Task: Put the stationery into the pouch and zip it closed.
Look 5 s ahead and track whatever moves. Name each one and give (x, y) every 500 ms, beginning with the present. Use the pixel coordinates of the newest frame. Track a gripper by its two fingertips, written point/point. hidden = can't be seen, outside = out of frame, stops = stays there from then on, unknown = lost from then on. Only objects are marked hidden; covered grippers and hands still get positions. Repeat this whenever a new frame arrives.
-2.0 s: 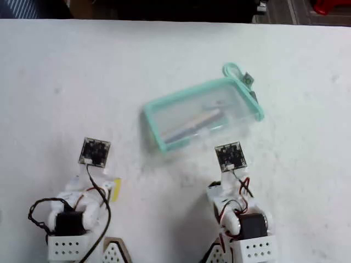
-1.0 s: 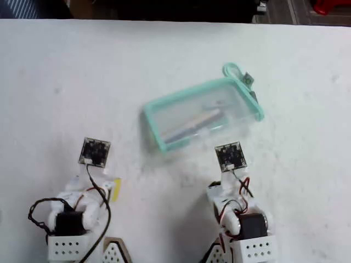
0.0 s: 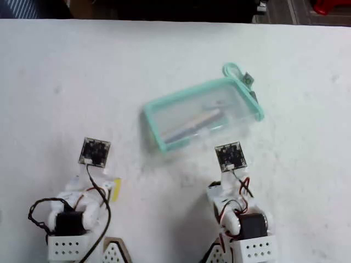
left gripper: (94, 173)/(119, 178) (96, 157)/(121, 162) (99, 141)/(124, 145) (105, 128)/(131, 133) (126, 125)/(154, 139) (133, 131)/(157, 146) (125, 128)/(151, 139) (125, 123)/(151, 134) (124, 124)/(150, 134) (116, 125)/(142, 134) (112, 127)/(138, 134)
right gripper: (215, 182)/(221, 181) (217, 168)/(222, 167) (219, 154)/(224, 154) (224, 142)/(229, 143) (243, 142)/(246, 143) (238, 143)/(242, 144) (237, 144)/(241, 145) (237, 144)/(241, 145) (248, 143)/(254, 144) (245, 147)/(263, 145) (253, 128)/(273, 123)

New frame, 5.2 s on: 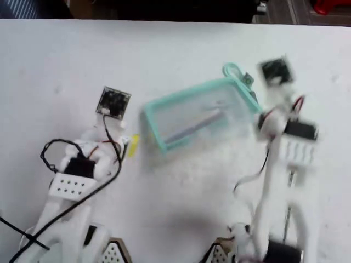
translucent mint zipper pouch: (203, 114) (196, 112) (179, 108) (168, 106) (168, 106) (168, 105) (169, 105) (169, 103) (166, 101) (160, 110) (161, 124)
left gripper: (114, 129)/(138, 134) (116, 124)/(141, 129) (121, 125)/(146, 131) (122, 127)/(146, 133) (123, 127)/(147, 133) (124, 127)/(149, 133) (125, 127)/(149, 133) (125, 127)/(149, 135) (125, 129)/(148, 139) (131, 135)/(151, 150) (141, 139)/(170, 162)
right gripper: (262, 113)/(280, 107) (263, 102)/(281, 102) (240, 103)/(259, 101) (229, 102)/(249, 97) (229, 104)/(247, 101) (228, 107)/(246, 105) (230, 108)/(244, 108) (233, 100)/(239, 101) (226, 67)/(232, 67) (204, 65)/(210, 63) (178, 80)/(185, 78)

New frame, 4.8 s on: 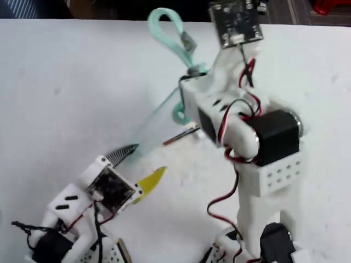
translucent mint zipper pouch: (165, 122) (156, 128) (154, 130) (152, 133) (149, 135) (145, 138) (142, 141) (147, 139) (150, 136) (147, 130) (142, 108)
left gripper: (139, 144)/(167, 167) (145, 133)/(174, 154) (142, 136)/(171, 155) (138, 139)/(167, 157) (136, 140)/(162, 157) (135, 140)/(155, 153) (133, 139)/(147, 150) (135, 139)/(149, 151) (137, 140)/(149, 152) (130, 133)/(144, 141) (117, 111)/(138, 108)
right gripper: (192, 73)/(199, 71) (157, 91)/(164, 88) (153, 89)/(160, 86) (150, 87)/(157, 84) (149, 85)/(156, 82) (152, 83)/(158, 80) (155, 81)/(161, 78) (177, 72)/(183, 70) (194, 67)/(200, 65) (210, 73)/(229, 69) (209, 67)/(231, 65)

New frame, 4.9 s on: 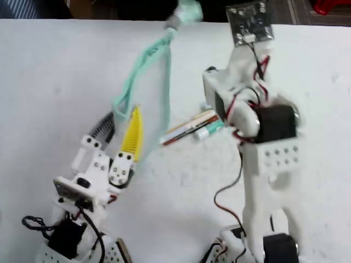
translucent mint zipper pouch: (141, 106) (145, 115) (149, 124) (146, 130) (118, 121) (92, 116) (93, 117) (114, 121) (125, 125) (125, 125) (131, 128)
red and black pen: (194, 129) (194, 130) (195, 130) (195, 130) (195, 130) (195, 129) (195, 129) (198, 138) stops
yellow pen: (188, 123) (189, 122) (189, 122) (190, 121) (188, 119) (188, 118) (188, 118) (189, 119) (200, 113) (205, 117) (208, 123)
pale lavender pen: (189, 126) (190, 126) (190, 126) (190, 126) (187, 125) (185, 124) (185, 124) (188, 122) (196, 105) (203, 110) (205, 115)
green and white glue stick: (212, 129) (212, 129) (212, 129) (212, 129) (212, 129) hidden hidden (222, 148) (227, 172) (229, 179) (229, 179)
left gripper: (117, 109)/(138, 106) (120, 120)/(140, 118) (123, 130)/(143, 130) (120, 137)/(140, 138) (94, 127)/(112, 125) (68, 127)/(87, 118) (70, 127)/(89, 118) (89, 129)/(111, 122) (100, 132)/(124, 124) (100, 131)/(124, 124) (105, 135)/(137, 130)
right gripper: (211, 68)/(233, 66) (199, 65)/(221, 62) (186, 62)/(208, 59) (177, 66)/(198, 61) (180, 92)/(196, 82) (179, 117)/(189, 102) (182, 131)/(186, 112) (185, 126)/(187, 116) (198, 111)/(199, 104) (202, 116)/(204, 108) (203, 126)/(206, 113)

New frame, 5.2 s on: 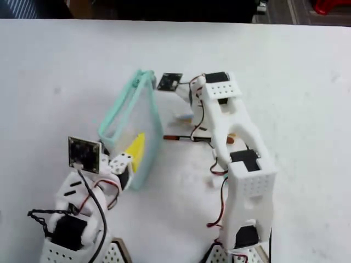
translucent mint zipper pouch: (134, 130) (134, 130) (134, 130) (134, 130) (134, 130) (134, 130) (137, 130) (141, 131) (145, 132) stops
red and black pen: (199, 139) (199, 140) (198, 140) (198, 139) (204, 115) (221, 72) (195, 65) (159, 67) (129, 69) hidden hidden
left gripper: (108, 137)/(144, 133) (108, 137)/(144, 132) (108, 137)/(143, 133) (108, 138)/(143, 134) (108, 138)/(144, 133) (108, 138)/(144, 133) (112, 139)/(149, 137) (117, 139)/(155, 141) (122, 140)/(160, 144) stops
right gripper: (203, 130)/(207, 115) (209, 146)/(212, 130) (207, 145)/(210, 134) (205, 145)/(207, 138) (215, 122)/(218, 117) (225, 86)/(231, 83) (198, 81)/(204, 79) (161, 85)/(167, 82) (131, 94)/(141, 89) (141, 110)/(165, 98) (193, 90)/(217, 82)

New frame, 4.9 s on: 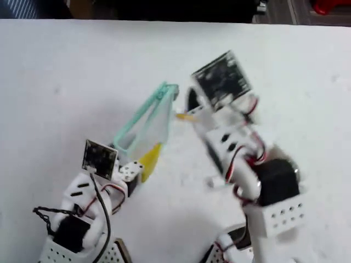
yellow pen: (210, 124) (209, 124) (209, 124) (208, 124) (208, 124) (209, 124) (211, 125) (213, 101) (228, 76) (202, 86) (157, 77)
right gripper: (191, 88)/(215, 79) (203, 101)/(223, 91) (216, 114)/(232, 102) (216, 127)/(228, 114) (212, 130)/(221, 118) (211, 131)/(217, 121) (212, 129)/(216, 124) (220, 112)/(225, 107) (229, 90)/(237, 89) (202, 97)/(212, 93) (157, 90)/(167, 85)

